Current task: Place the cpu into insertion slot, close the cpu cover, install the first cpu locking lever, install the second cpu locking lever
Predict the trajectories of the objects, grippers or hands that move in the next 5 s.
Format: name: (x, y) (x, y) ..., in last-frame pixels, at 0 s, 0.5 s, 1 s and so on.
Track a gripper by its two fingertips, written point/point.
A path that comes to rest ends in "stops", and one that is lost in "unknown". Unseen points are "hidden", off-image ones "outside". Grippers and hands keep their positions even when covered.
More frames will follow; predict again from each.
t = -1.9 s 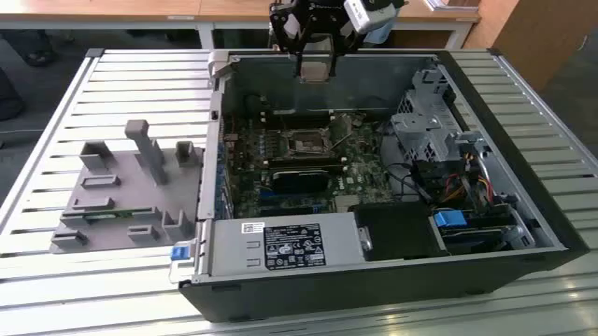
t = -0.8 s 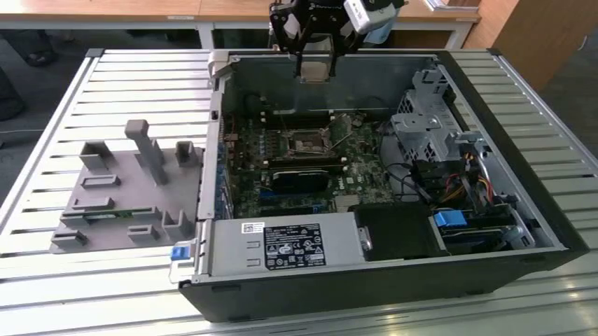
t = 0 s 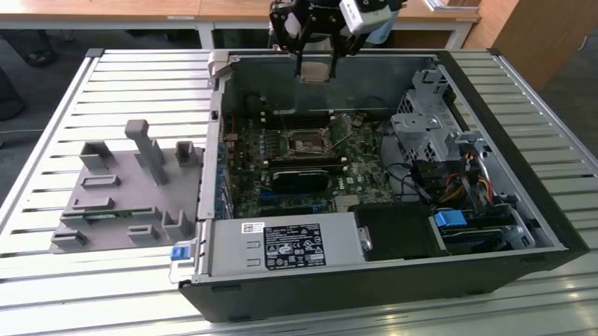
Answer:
gripper: (328, 79)/(300, 77) (329, 81)/(301, 77) (329, 82)/(302, 77) (330, 83)/(303, 77) (330, 84)/(304, 77) (330, 85)/(305, 77) (331, 86)/(305, 77) (331, 87)/(306, 77) stops

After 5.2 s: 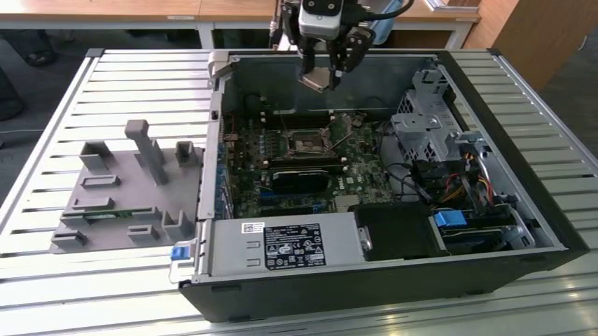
square silver CPU chip: (318, 78) (318, 80) (318, 81) (318, 82) (318, 83) (318, 84) (318, 86) (318, 89) (317, 92) (317, 95) (316, 97)
gripper: (331, 92)/(309, 79) (331, 93)/(310, 80) (330, 94)/(311, 80) (330, 96)/(312, 80) (329, 97)/(314, 81) (328, 99)/(315, 82) (326, 101)/(316, 84) (325, 104)/(316, 87) (324, 107)/(316, 90) (322, 111)/(316, 93) (322, 112)/(316, 95)

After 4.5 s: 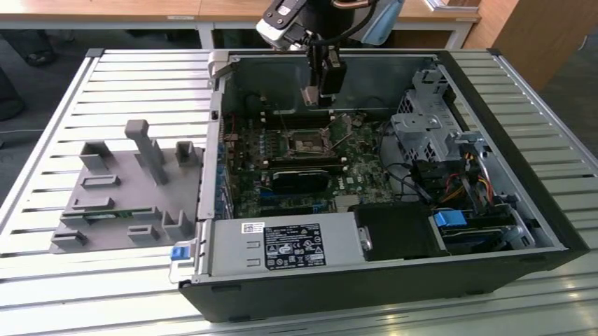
square silver CPU chip: (317, 95) (316, 97) (316, 99) (316, 101) (316, 103) (315, 105) (314, 106) (314, 108) (314, 109) stops
gripper: (322, 111)/(316, 93) (322, 112)/(316, 95) (322, 115)/(316, 97) (322, 117)/(316, 100) (321, 119)/(316, 101) (320, 120)/(315, 103) (320, 122)/(314, 104) (319, 123)/(314, 106) stops

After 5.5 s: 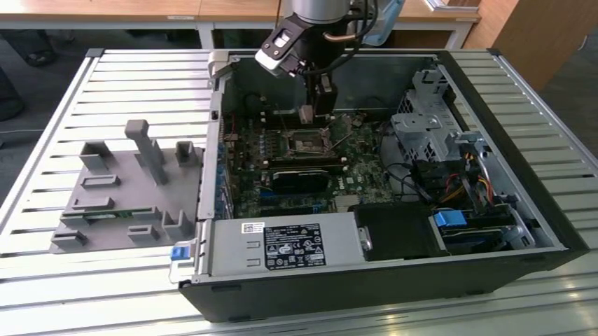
square silver CPU chip: (313, 114) (312, 115) (312, 116) (311, 118) (311, 120) (310, 122) (310, 124) (309, 126) (309, 129) stops
gripper: (317, 128)/(312, 111) (316, 129)/(311, 112) (316, 130)/(311, 113) (315, 131)/(310, 115) (314, 134)/(310, 118) (314, 137)/(309, 121) (314, 139)/(309, 122) (313, 140)/(309, 124) (313, 143)/(308, 126) stops

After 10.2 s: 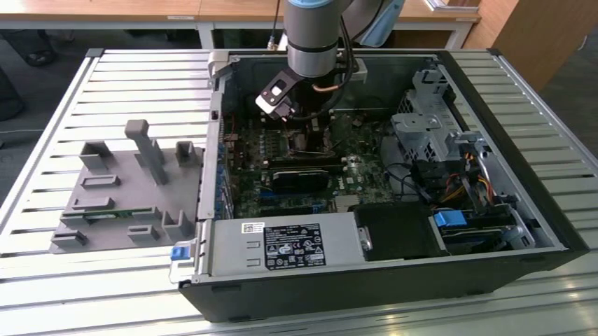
gripper: (310, 155)/(307, 138) (310, 155)/(306, 137) (310, 155)/(307, 136) (310, 152)/(307, 133) (311, 148)/(307, 132) (310, 143)/(308, 134) (309, 139)/(309, 136) (309, 136)/(309, 136) stops

